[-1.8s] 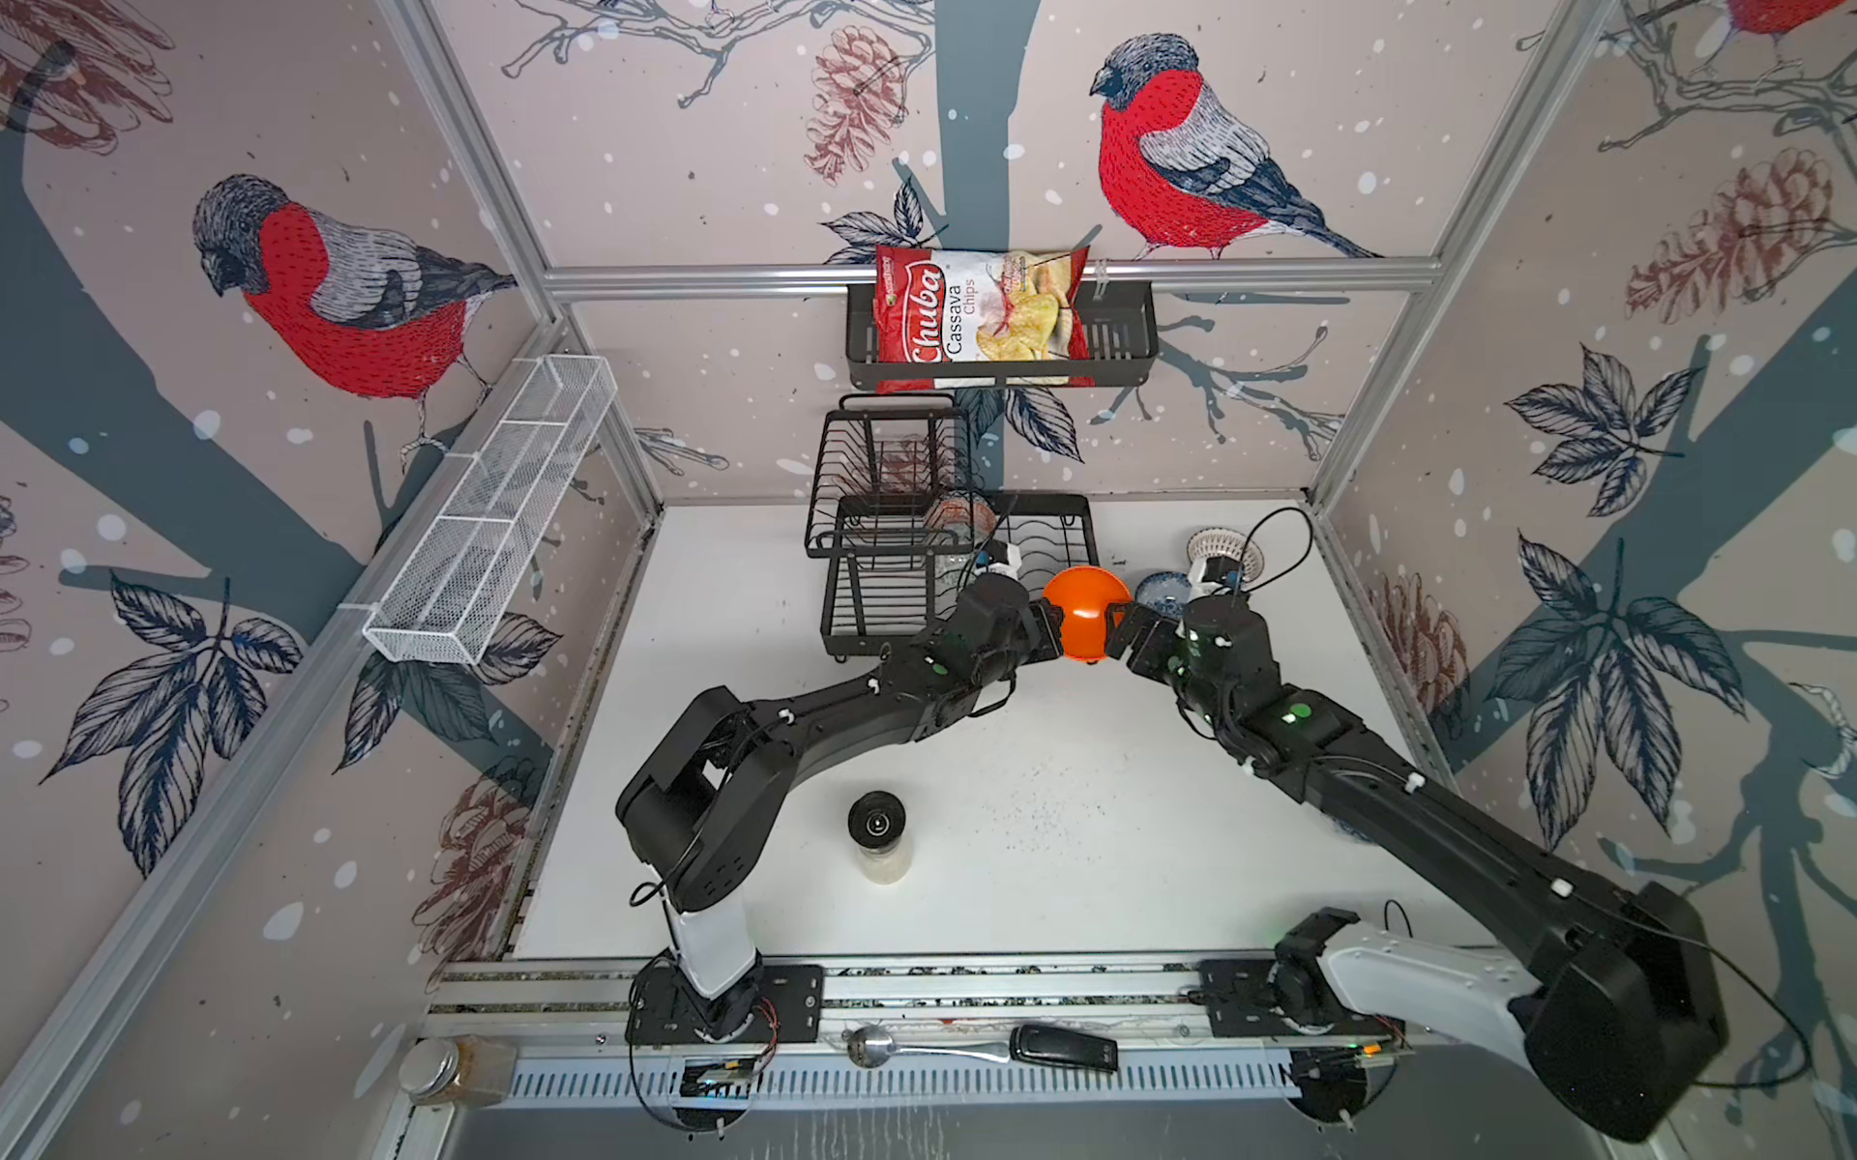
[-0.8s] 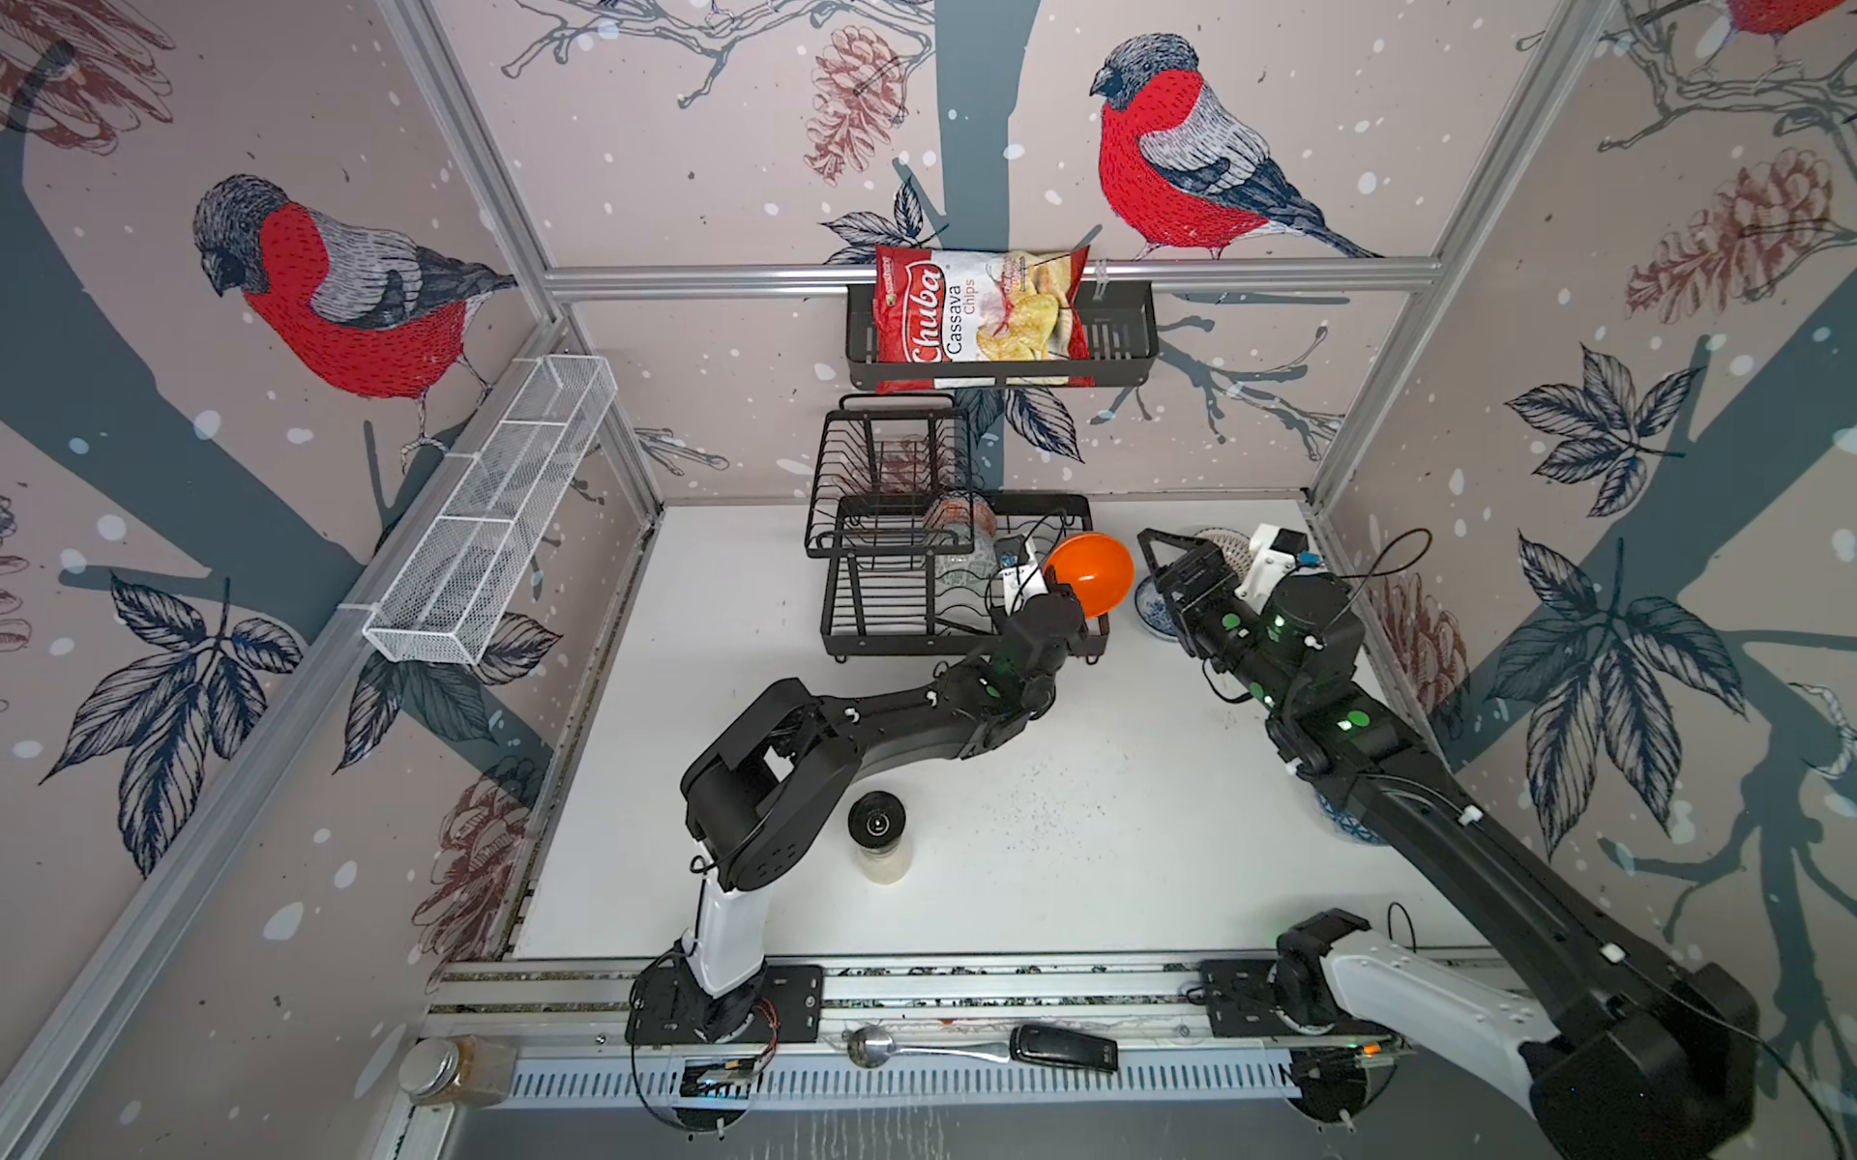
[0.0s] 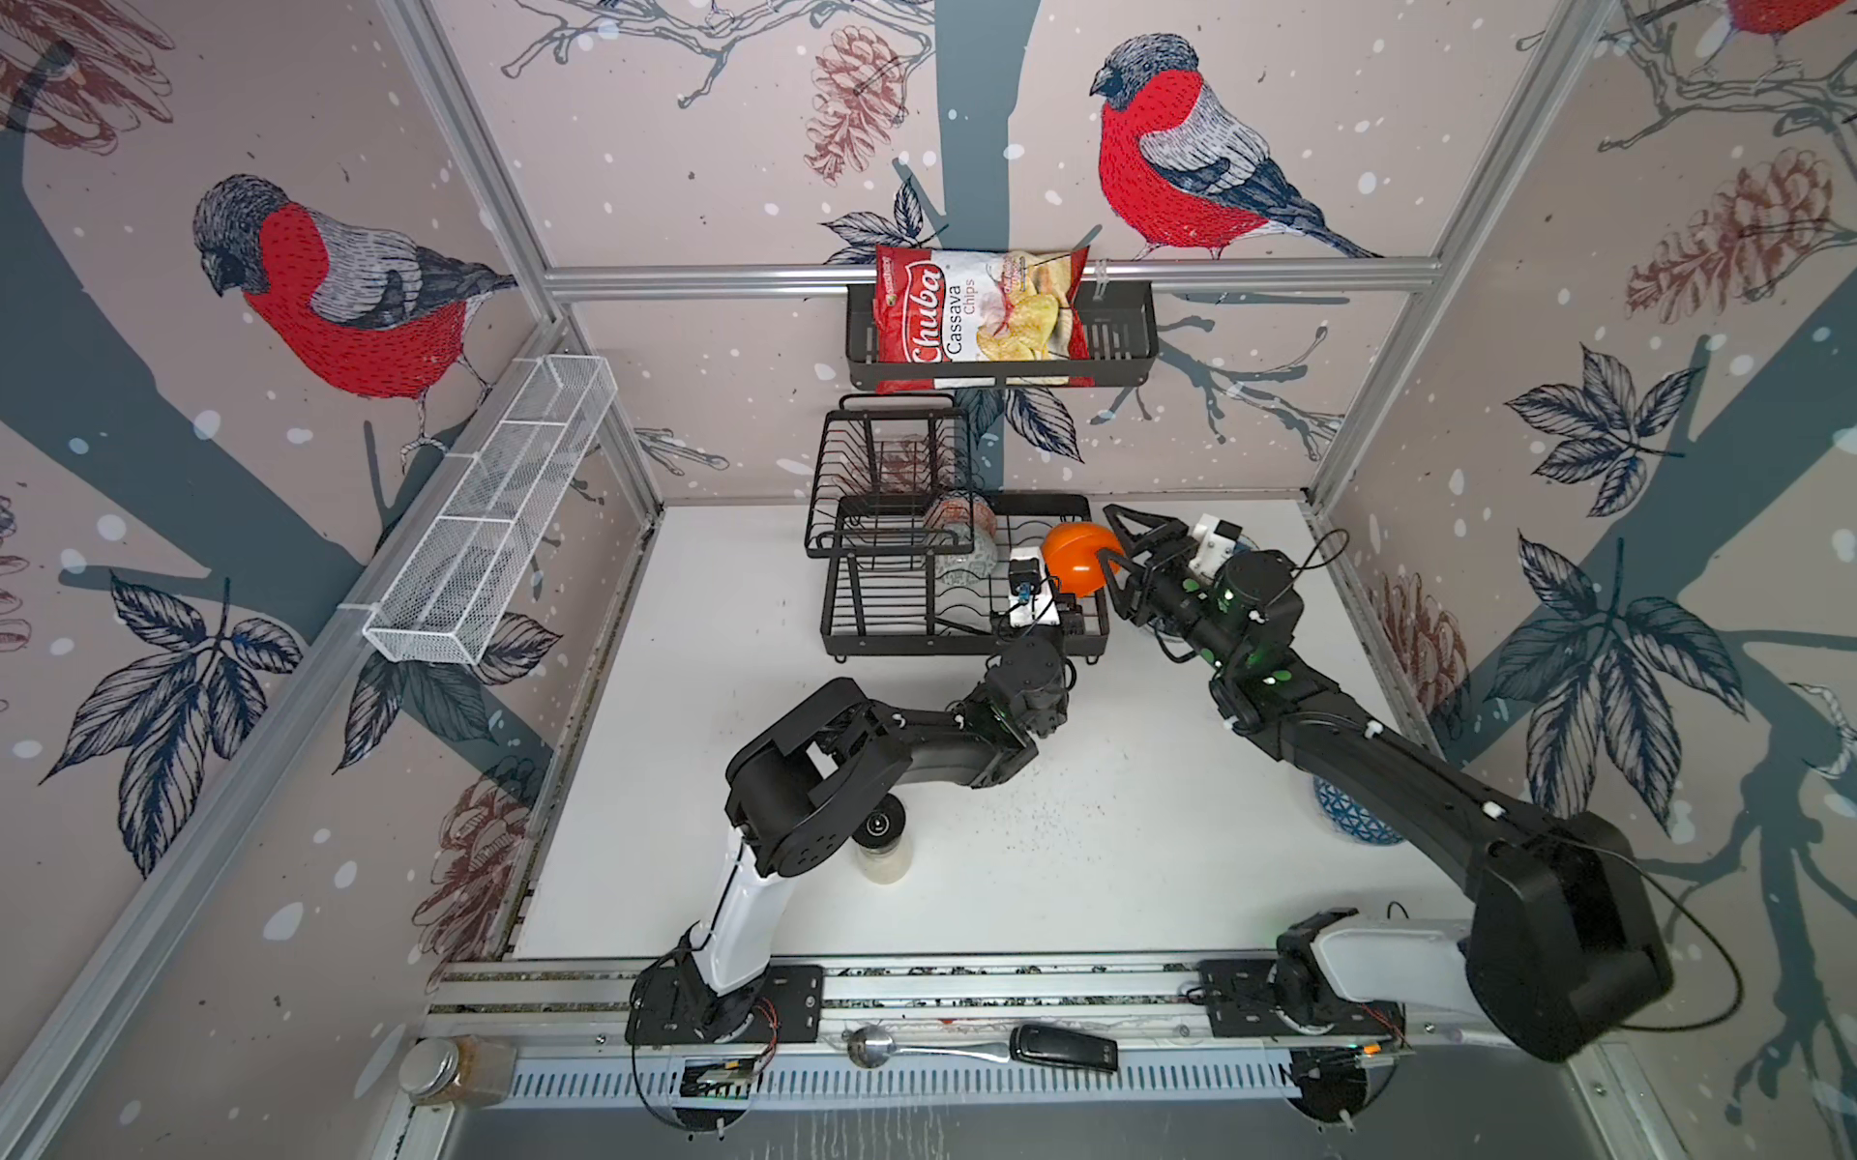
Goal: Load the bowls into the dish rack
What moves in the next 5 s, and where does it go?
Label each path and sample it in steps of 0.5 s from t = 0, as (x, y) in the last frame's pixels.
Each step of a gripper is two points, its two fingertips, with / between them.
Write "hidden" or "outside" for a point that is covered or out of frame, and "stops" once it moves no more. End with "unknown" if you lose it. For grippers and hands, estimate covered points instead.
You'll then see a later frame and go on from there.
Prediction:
orange bowl: (1079, 557) (1075, 557) (1078, 550) (1086, 543) (1086, 541) (1064, 548) (1024, 560) (989, 568) (972, 573) (961, 576) (956, 579)
robot's left gripper: (1035, 555)/(1043, 555) (1035, 556)/(1042, 556) (1032, 561)/(1040, 561) (1038, 566)/(1074, 570) (1001, 556)/(1058, 568) (938, 499)/(1011, 512) (909, 522)/(977, 535) (912, 525)/(979, 539) (898, 516)/(966, 528) stops
robot's right gripper: (1107, 508)/(1099, 549) (1086, 514)/(1082, 530) (1079, 526)/(1077, 531) (1106, 522)/(1105, 526) (1099, 516)/(1097, 520) (1075, 526)/(1074, 530) (1030, 542)/(1029, 546) (994, 542)/(993, 546) (975, 542)/(975, 545) (961, 540)/(961, 543) (954, 547)/(954, 551)

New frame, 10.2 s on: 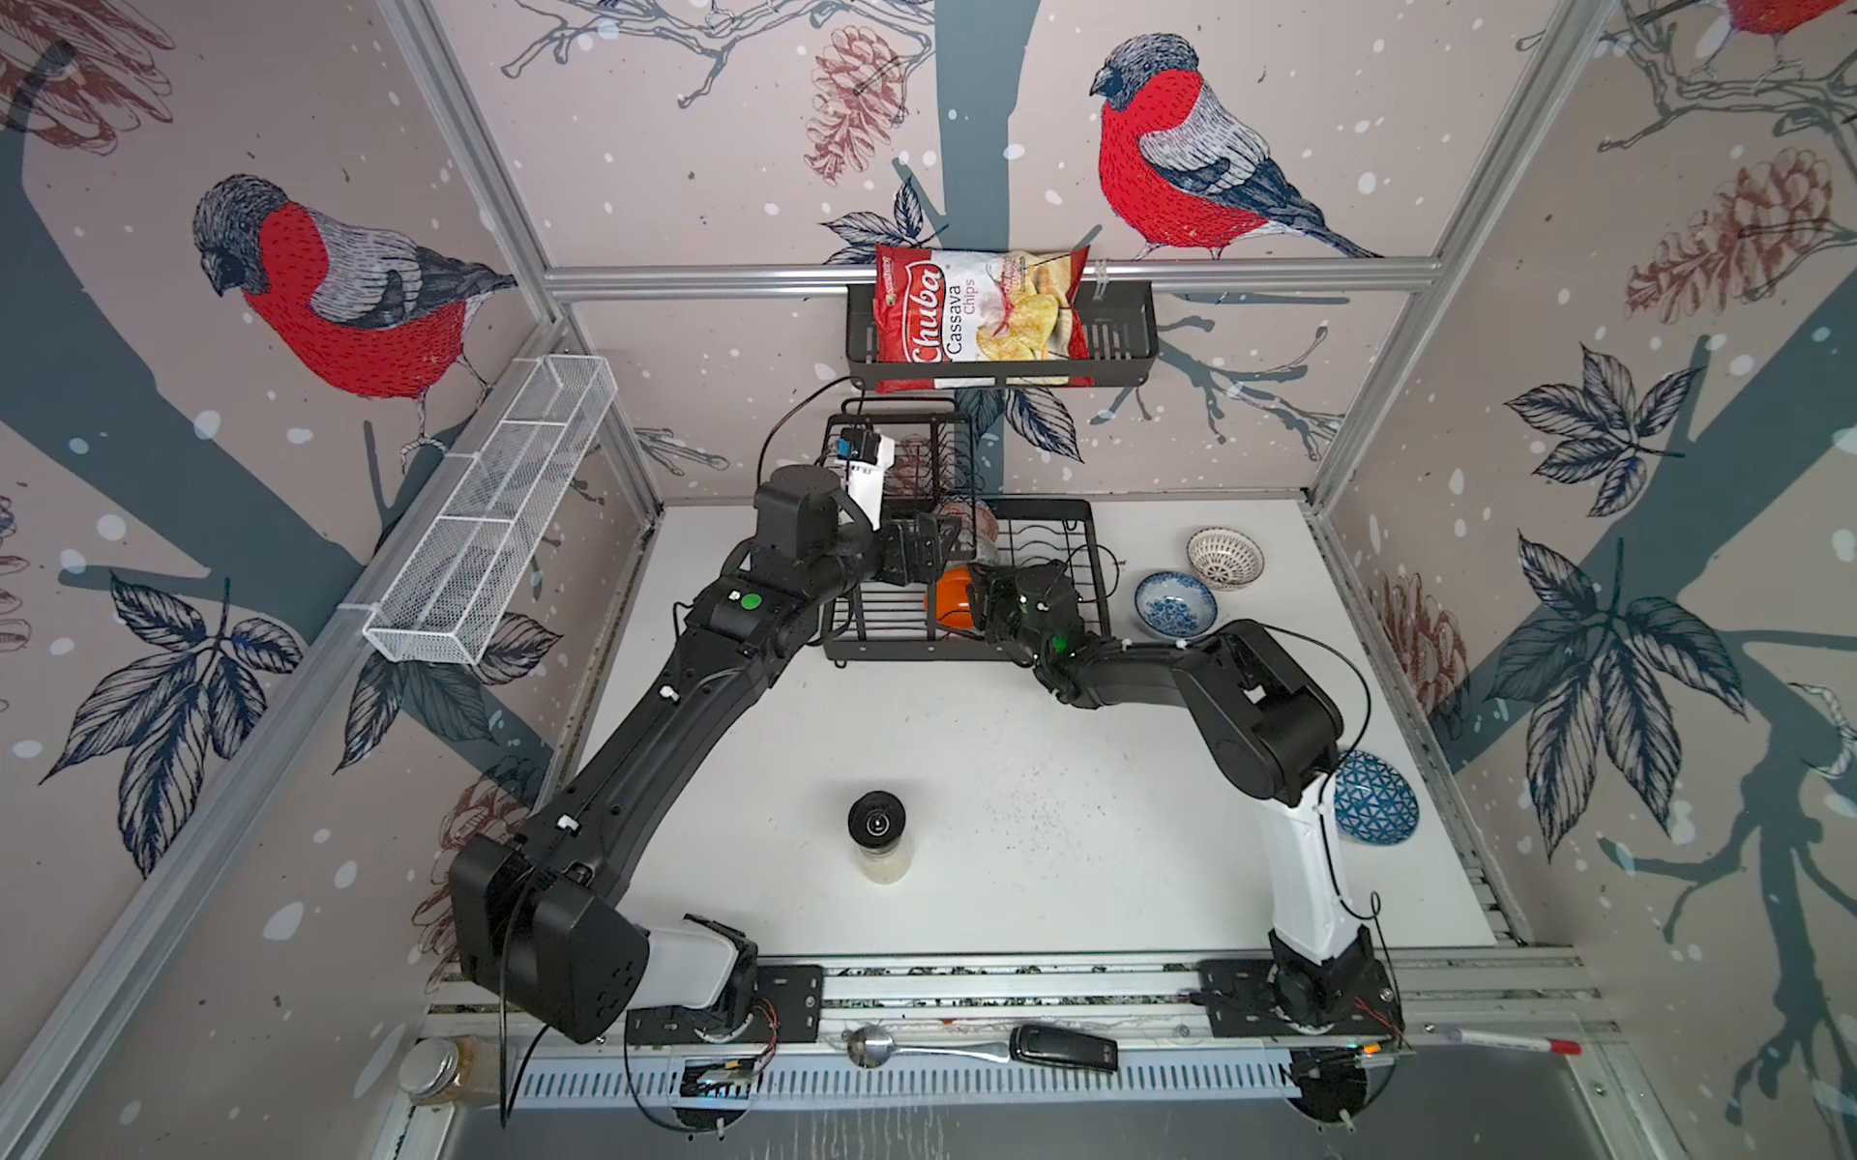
robot's left gripper: (891, 512)/(959, 523) (892, 511)/(960, 523) (889, 510)/(958, 522) (879, 511)/(949, 524) (956, 526)/(1024, 560) (1082, 619)/(1146, 676) (1102, 662)/(1165, 723) (1131, 685)/(1195, 748) (1119, 688)/(1185, 746) (1102, 694)/(1169, 749) (1077, 701)/(1147, 750)
robot's right gripper: (968, 564)/(967, 584) (973, 554)/(971, 577) (978, 553)/(976, 577) (1016, 553)/(1014, 594) (1107, 524)/(1115, 582) (1218, 575)/(1256, 639) (1294, 674)/(1338, 746) (1309, 713)/(1351, 784) (1288, 724)/(1325, 780) (1274, 720)/(1296, 750) (1235, 714)/(1254, 733)

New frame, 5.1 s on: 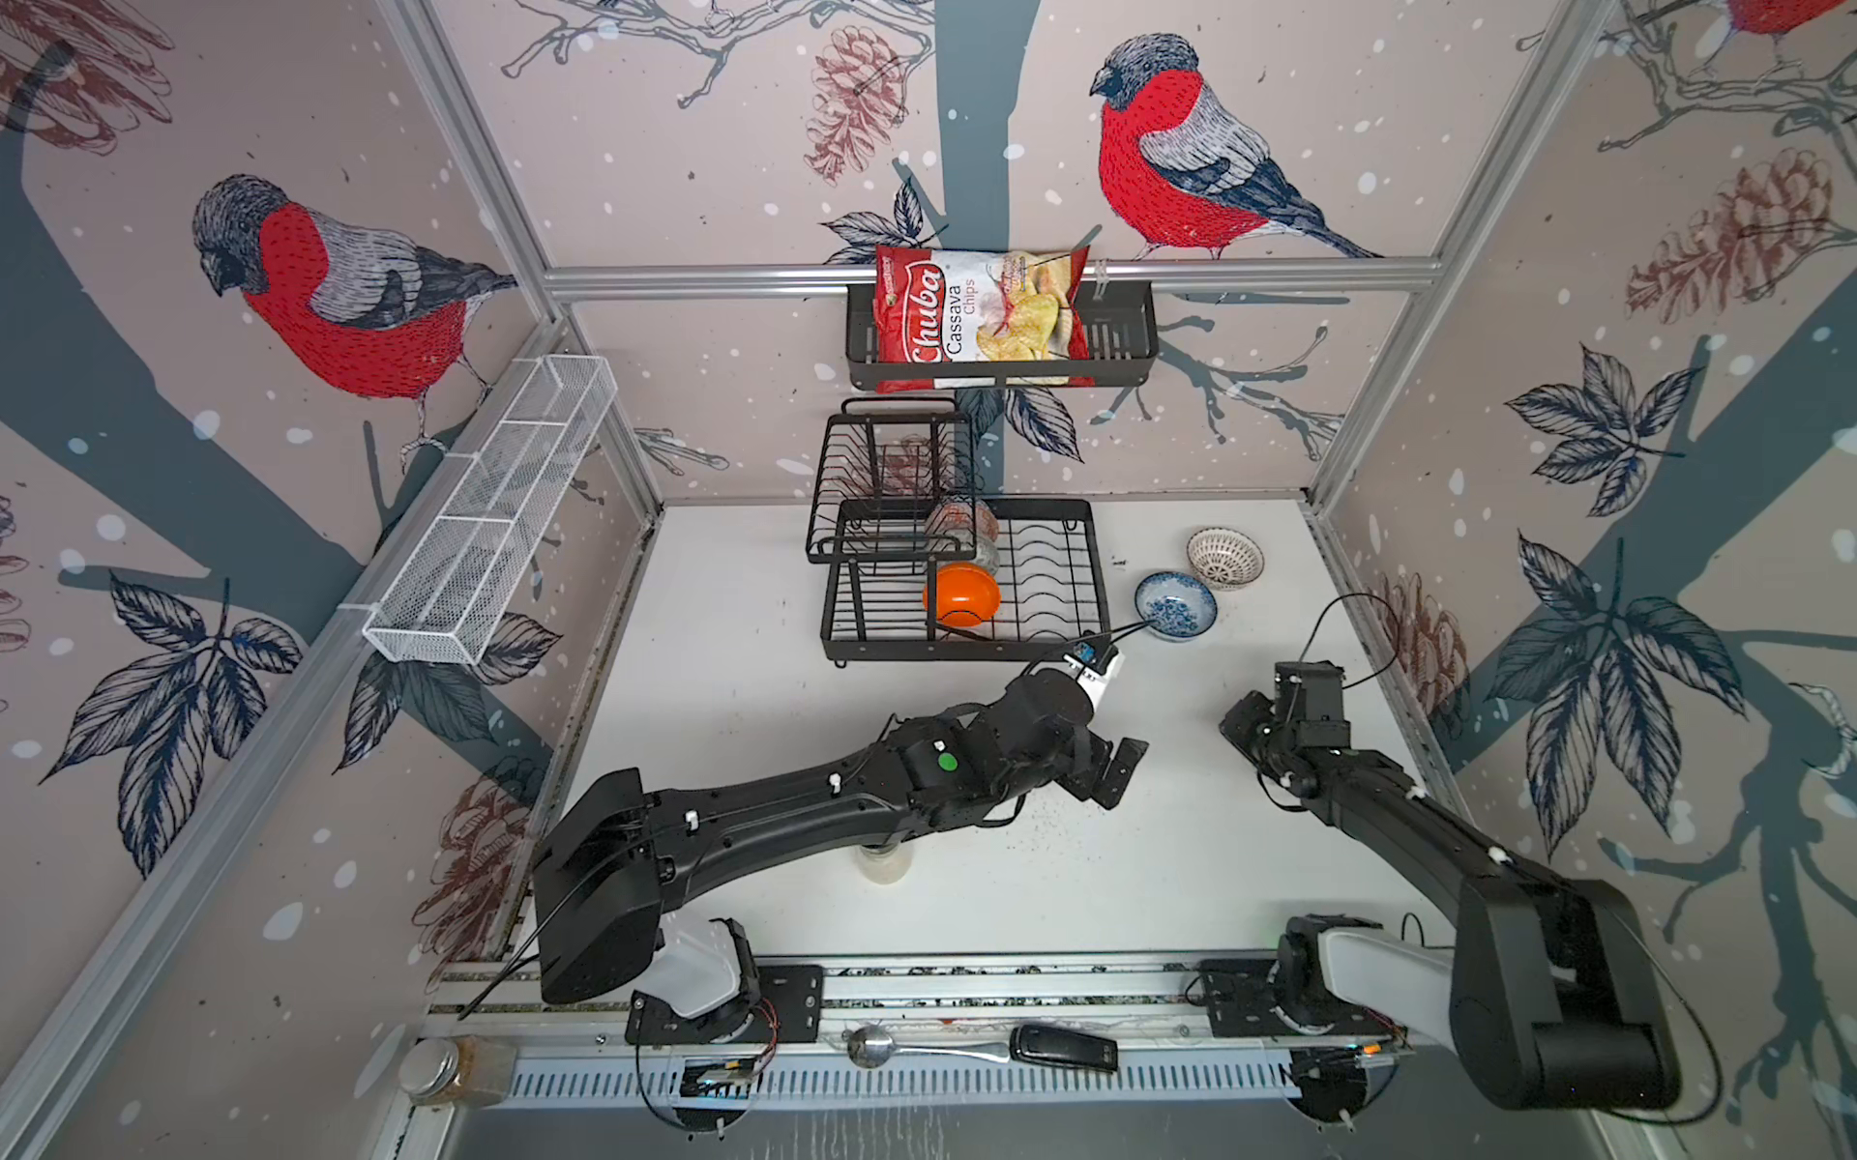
blue triangle-patterned bowl: hidden hidden hidden (1117, 689) (1117, 687) (1129, 684) (1137, 655) (1112, 663) (1098, 667) (1089, 642) (1097, 629)
robot's left gripper: (1073, 699)/(1143, 747) (1036, 688)/(1110, 727) (999, 689)/(1073, 719) (998, 693)/(1071, 721) (1008, 697)/(1081, 724) (1005, 693)/(1077, 707) (1031, 679)/(1099, 677) (1048, 672)/(1085, 667) (1058, 667)/(1065, 666) (1051, 640)/(1059, 639) (1059, 606)/(1068, 606)
robot's right gripper: (1227, 714)/(1244, 730) (1112, 688)/(1131, 697) (1058, 682)/(1084, 693) (1133, 652)/(1173, 672) (1144, 695)/(1179, 712) (1154, 697)/(1160, 700) (1164, 667)/(1169, 669) (1136, 671)/(1141, 673) (1122, 674)/(1130, 677) (1122, 626)/(1157, 646) (1118, 578)/(1154, 621)

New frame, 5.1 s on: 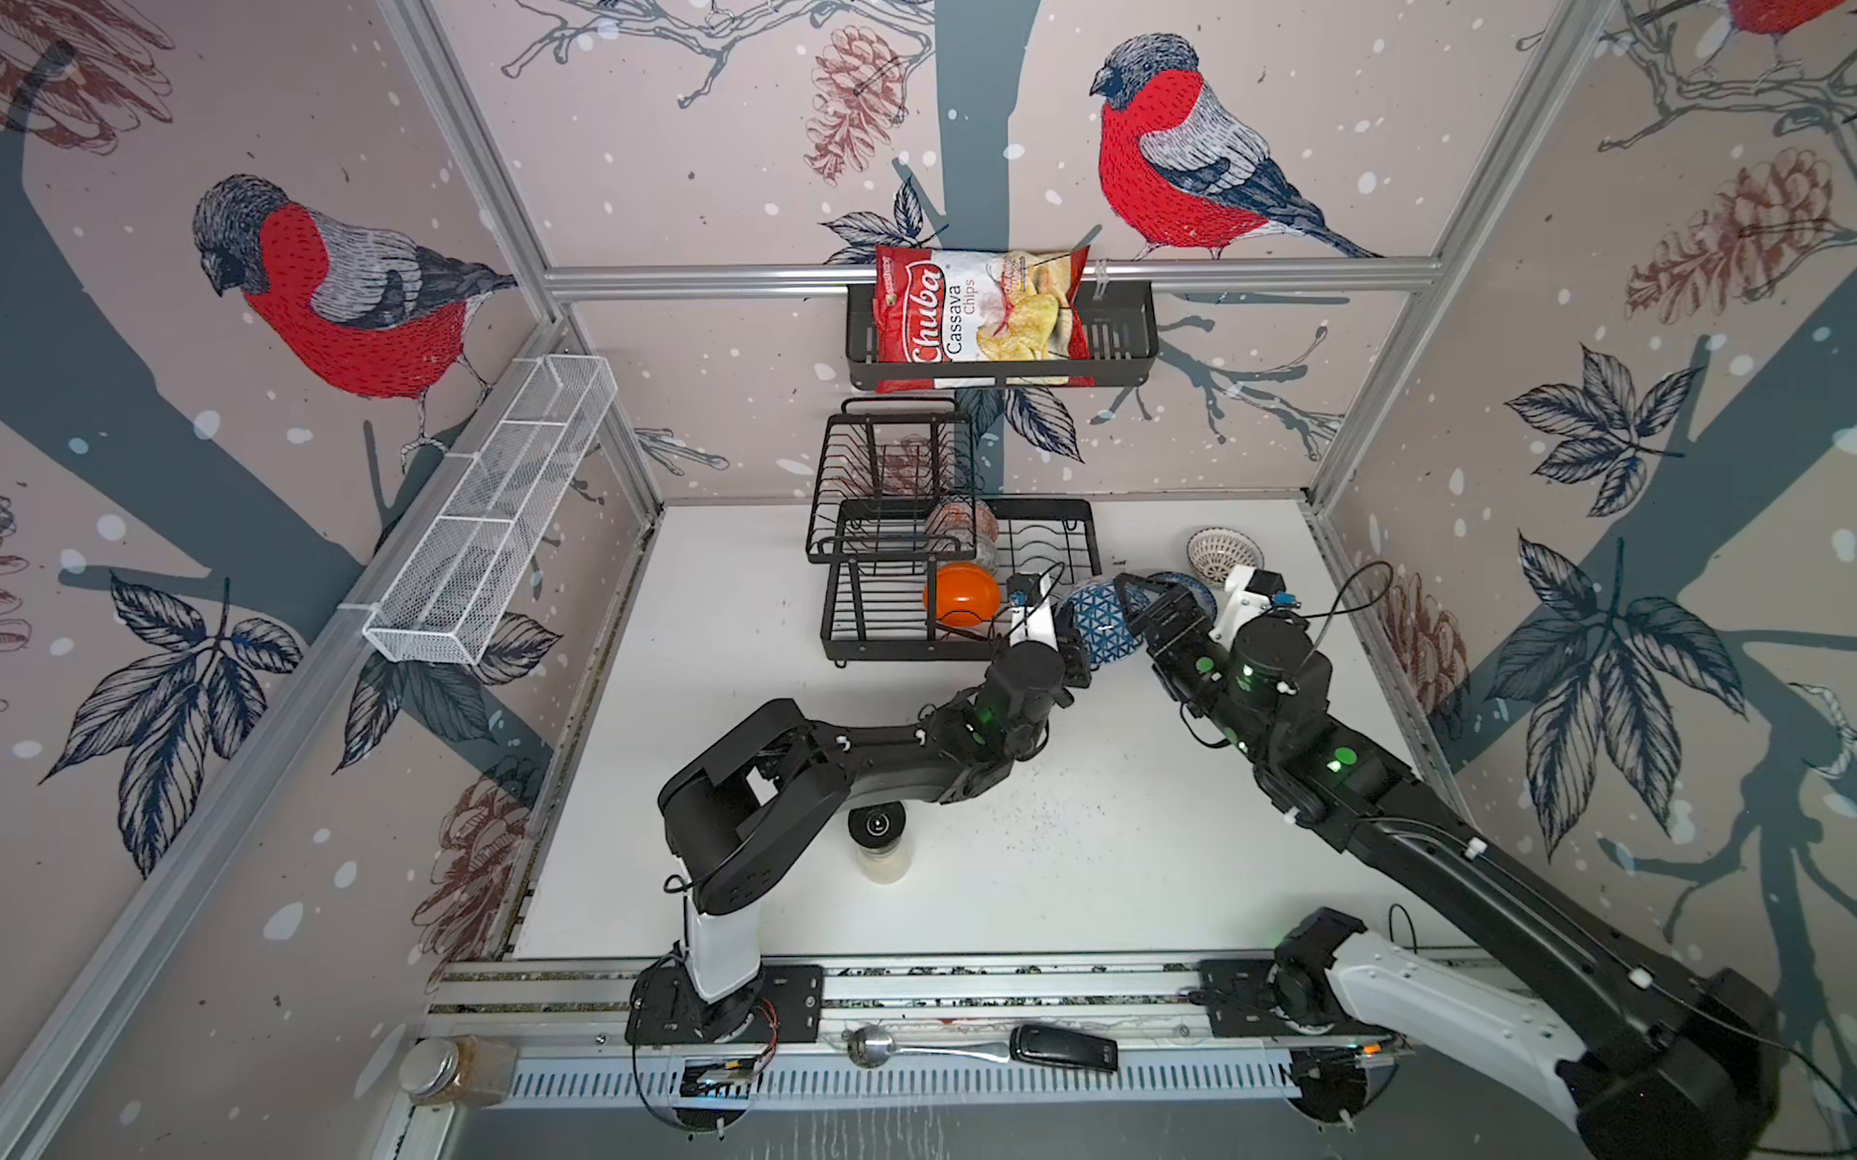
blue triangle-patterned bowl: (1100, 626) (1105, 622) (1105, 625) (1110, 616) (1127, 600) (1144, 585) (1135, 558) (1088, 521) (1051, 505) (1041, 510) (1033, 519)
robot's left gripper: (1064, 606)/(1072, 607) (1065, 610)/(1075, 611) (1069, 610)/(1078, 612) (1078, 601)/(1088, 603) (1071, 586)/(1119, 601) (1058, 565)/(1125, 590) (1017, 514)/(1085, 536) (959, 512)/(1025, 538) (942, 514)/(1010, 539) stops
robot's right gripper: (1120, 578)/(1147, 624) (1134, 559)/(1133, 613) (1117, 574)/(1112, 598) (1119, 578)/(1117, 585) (1152, 564)/(1150, 570) (1165, 555)/(1164, 560) (1135, 540)/(1135, 543) (1077, 505)/(1078, 508) (1046, 479)/(1046, 483) (1042, 483)/(1042, 487) (1034, 489)/(1034, 492)

